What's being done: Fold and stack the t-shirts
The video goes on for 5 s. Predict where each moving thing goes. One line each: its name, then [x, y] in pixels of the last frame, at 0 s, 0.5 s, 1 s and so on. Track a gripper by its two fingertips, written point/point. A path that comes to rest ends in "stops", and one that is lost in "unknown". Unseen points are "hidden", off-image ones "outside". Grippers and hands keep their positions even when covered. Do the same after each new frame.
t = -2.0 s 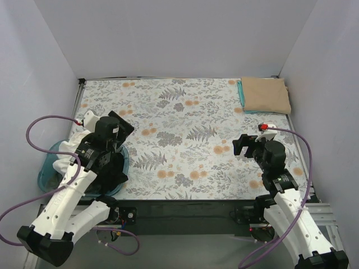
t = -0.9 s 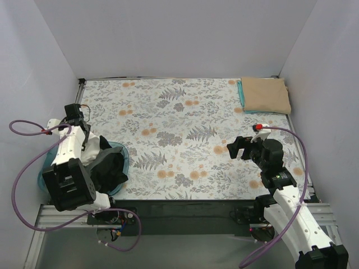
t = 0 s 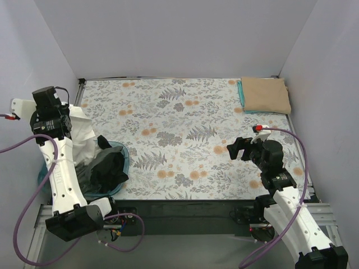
white t-shirt: [76, 137] [96, 112] [160, 110] [200, 125] [177, 138] [177, 138] [177, 138] [177, 138] [183, 138] [201, 140] [221, 151]
robot's left gripper: [59, 113]/[60, 111] [84, 71]/[85, 69] [197, 84]/[198, 83] [163, 119]/[169, 116] [142, 144]/[157, 134] [155, 163]/[171, 156] [165, 165]/[174, 162] [163, 161]/[165, 161] [150, 149]/[151, 149] [125, 104]/[126, 103] [97, 100]/[98, 99]
robot's right gripper: [228, 145]/[245, 143] [230, 144]/[247, 142] [237, 141]/[255, 141] [241, 140]/[260, 141] [229, 147]/[246, 146] [208, 146]/[223, 142] [204, 134]/[220, 132] [206, 132]/[212, 131] [214, 125]/[214, 125] [249, 98]/[249, 98] [286, 92]/[286, 92]

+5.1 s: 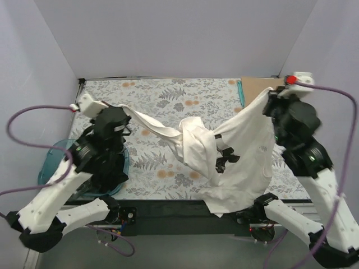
white t-shirt: [223, 152] [213, 148] [211, 148] [211, 148] [211, 148] [211, 148] [211, 148] [205, 146] stops
robot's left gripper: [119, 108]/[120, 107] [130, 133]/[131, 132] [125, 142]/[140, 131] [155, 101]/[172, 94] [176, 101]/[191, 101] [181, 105]/[182, 105] [163, 109]/[164, 109] [136, 110]/[137, 109] [134, 122]/[135, 121] [134, 127]/[135, 126] [135, 125]/[136, 125]
robot's right gripper: [270, 90]/[270, 90] [229, 107]/[247, 104] [205, 167]/[221, 161] [206, 184]/[223, 178] [208, 178]/[225, 173] [209, 177]/[226, 173] [206, 189]/[223, 181] [204, 193]/[220, 184] [214, 207]/[224, 200] [221, 207]/[224, 205] [216, 186]/[216, 186]

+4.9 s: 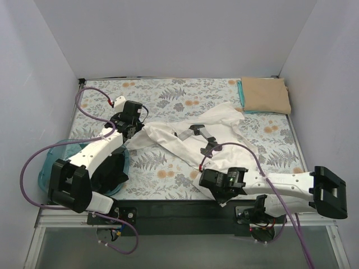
white t-shirt: [205, 146] [201, 137] [195, 115] [199, 109] [204, 136] [197, 147] [197, 147] [197, 147] [197, 146] [194, 139] [194, 139]
robot's left gripper: [135, 126]/[136, 125] [137, 114]/[138, 113] [123, 80]/[124, 79] [71, 58]/[72, 58] [105, 59]/[106, 58] [126, 106]/[141, 97] [129, 106]/[144, 95] [133, 123]/[148, 113] [135, 120]/[149, 111] [133, 112]/[147, 103] [133, 109]/[148, 100]
robot's right gripper: [220, 199]/[220, 199] [231, 132]/[231, 132] [264, 78]/[264, 78] [342, 55]/[342, 55] [302, 29]/[302, 29] [227, 80]/[243, 74] [225, 91]/[243, 86] [220, 116]/[236, 112] [214, 112]/[229, 110] [210, 101]/[225, 100] [209, 94]/[223, 92]

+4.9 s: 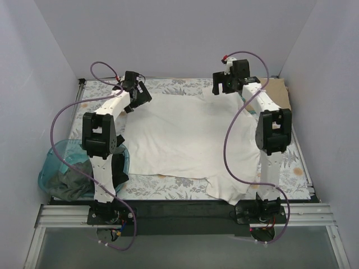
white t-shirt: [194, 139] [194, 139] [194, 139] [194, 139] [194, 139] [194, 139] [194, 139] [194, 138] [194, 133] [194, 128] [194, 124]
robot's left gripper: [134, 110]/[149, 101] [139, 151]/[155, 140] [141, 174]/[157, 163] [138, 174]/[152, 164] [141, 172]/[142, 170] [143, 170]/[144, 169] [144, 169]/[145, 169] [142, 170]/[143, 169] [145, 158]/[146, 157] [144, 144]/[145, 144] [146, 132]/[147, 132]
robot's right gripper: [212, 92]/[227, 89] [209, 128]/[225, 124] [211, 144]/[226, 140] [212, 144]/[228, 139] [214, 148]/[230, 143] [209, 187]/[224, 180] [219, 203]/[232, 198] [229, 195]/[229, 195] [231, 168]/[231, 168] [233, 148]/[233, 148] [234, 134]/[234, 134]

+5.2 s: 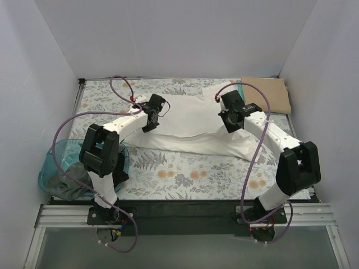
robot's left gripper: [147, 129]/[148, 129] [140, 125]/[155, 118] [138, 138]/[153, 130] [139, 136]/[142, 134] [135, 132]/[136, 131] [135, 120]/[137, 119] [130, 112]/[146, 106] [139, 136]/[154, 127] [137, 135]/[152, 126] [143, 134]/[157, 125] [140, 140]/[155, 130]
robot's right gripper: [232, 129]/[232, 129] [224, 121]/[238, 113] [219, 139]/[236, 135] [219, 143]/[235, 140] [219, 143]/[236, 140] [221, 143]/[238, 139] [222, 143]/[239, 139] [208, 132]/[223, 130] [201, 107]/[215, 105] [214, 139]/[230, 135] [224, 132]/[229, 131]

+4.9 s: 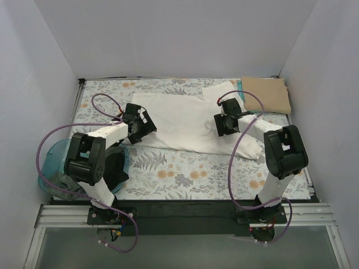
robot's left gripper: [141, 140]/[155, 131] [139, 140]/[154, 130] [139, 140]/[154, 131] [139, 140]/[154, 131] [137, 144]/[152, 134] [137, 114]/[152, 103] [113, 94]/[127, 83] [117, 106]/[132, 97] [119, 105]/[131, 102] [119, 104]/[128, 103] [117, 102]/[124, 101]
robot's right gripper: [221, 134]/[231, 131] [229, 128]/[229, 128] [232, 112]/[241, 108] [224, 127]/[241, 124] [220, 139]/[236, 136] [221, 121]/[238, 119] [229, 127]/[248, 126] [230, 129]/[249, 128] [231, 131]/[249, 130] [230, 132]/[249, 131] [230, 135]/[247, 134]

